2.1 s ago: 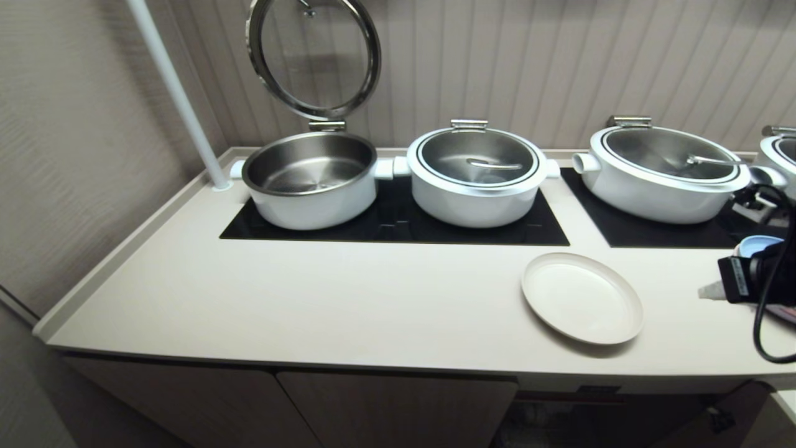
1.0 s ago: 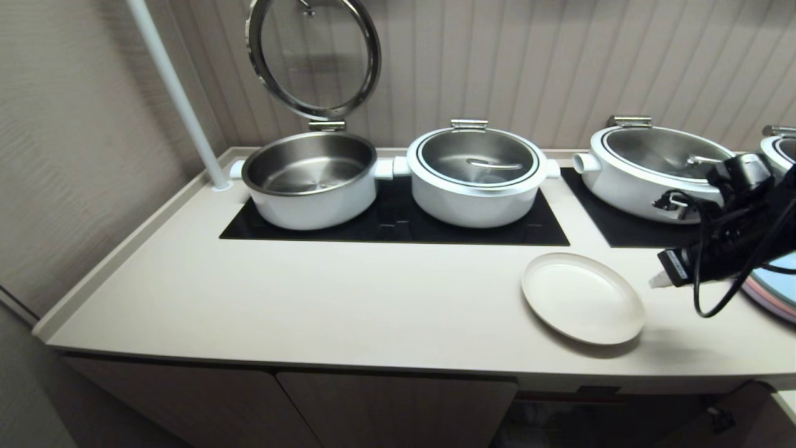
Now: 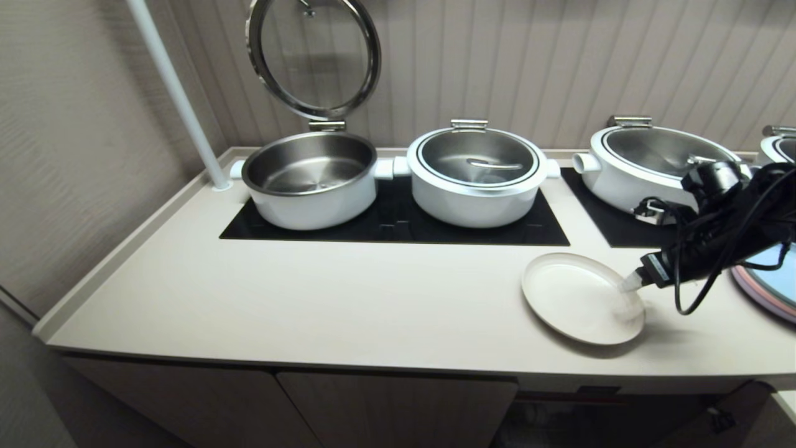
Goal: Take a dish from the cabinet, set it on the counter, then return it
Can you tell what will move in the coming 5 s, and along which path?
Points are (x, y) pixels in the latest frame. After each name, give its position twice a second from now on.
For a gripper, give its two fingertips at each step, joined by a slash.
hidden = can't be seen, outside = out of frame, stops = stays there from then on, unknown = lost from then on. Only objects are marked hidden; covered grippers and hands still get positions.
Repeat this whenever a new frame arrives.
cream plate: (582, 299) (582, 299) (583, 299) (583, 299) (582, 299) (582, 299) (583, 301) (582, 302) (581, 306) (586, 311) (592, 314)
robot's right gripper: (613, 282)/(650, 272) (602, 288)/(645, 275) (594, 292)/(637, 279) (593, 292)/(637, 279) (592, 293)/(636, 281) (601, 291)/(625, 284) (609, 286)/(614, 285) (610, 286)/(615, 285) (617, 288)/(621, 288) (629, 295)/(633, 295) (641, 297)/(644, 297)

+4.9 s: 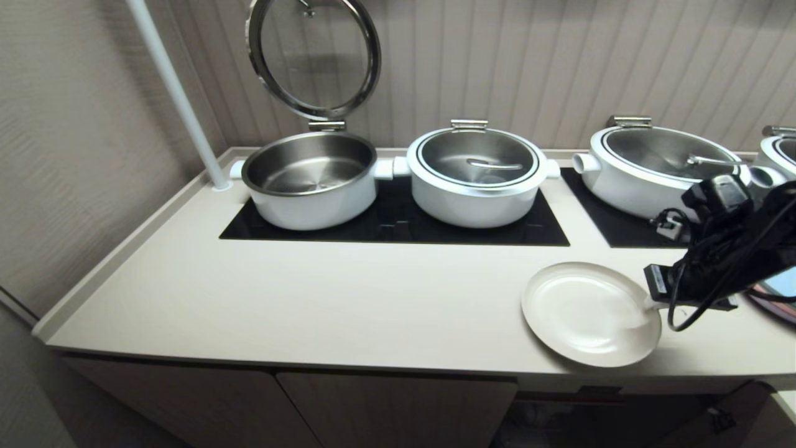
cream plate: (591, 314) (595, 316) (600, 318) (611, 329) (612, 329) (620, 339) (627, 351) (646, 382) (658, 431) (658, 447) (654, 447)
robot's right gripper: (638, 297)/(642, 298) (647, 301)/(651, 302) (656, 312)/(660, 313) (671, 325)/(675, 327) (676, 322)/(680, 324) (688, 332)/(693, 334) (698, 342)/(702, 344) (724, 376)/(729, 377) outside outside outside

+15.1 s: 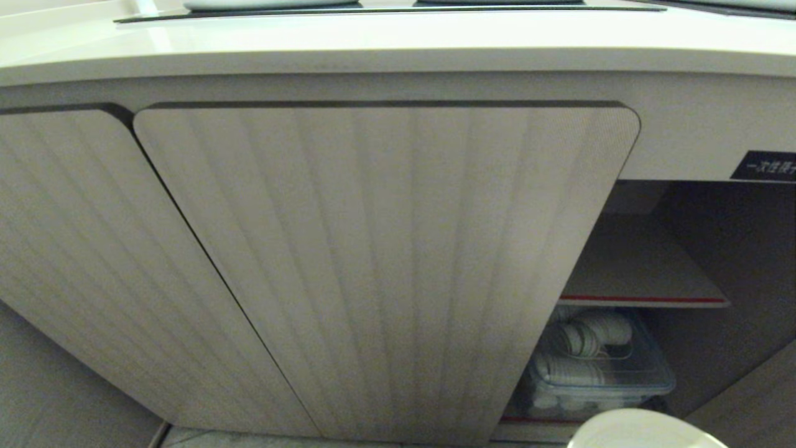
cream plate: (659, 447) (666, 447) (669, 447) (680, 429) (690, 407) (688, 390) (685, 372) (670, 360) (657, 346) (645, 330) (636, 317)
robot's right gripper: outside outside outside outside outside (775, 420)/(779, 425) (760, 406)/(765, 410) (739, 391)/(743, 395) (716, 370)/(719, 373) (699, 352)/(703, 355) (688, 340)/(691, 343)

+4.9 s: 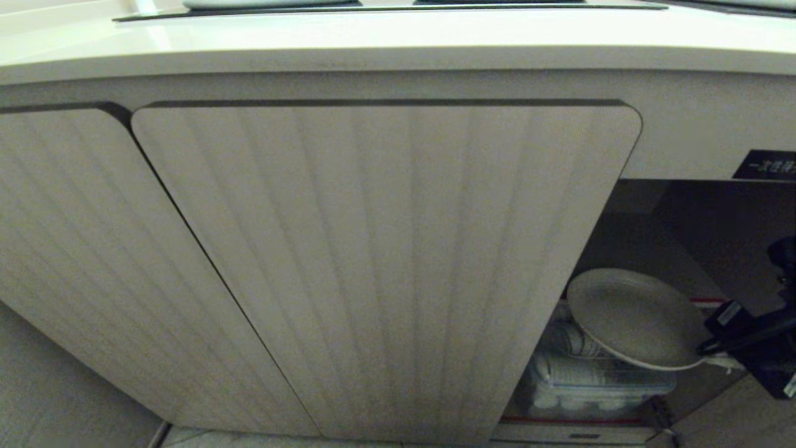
cream plate: (638, 319) (631, 310) (626, 296) (624, 286) (621, 281) (620, 279) (614, 271) (609, 266) (605, 262) (602, 258) (601, 257)
robot's right gripper: (691, 343)/(695, 346) (680, 333)/(683, 336) (671, 317)/(674, 320) (666, 308)/(669, 311) (664, 303)/(667, 306) (663, 302)/(666, 304) (656, 293)/(658, 295) (648, 287)/(651, 289) (643, 283)/(645, 286) (637, 282)/(640, 284) (633, 275)/(635, 278)

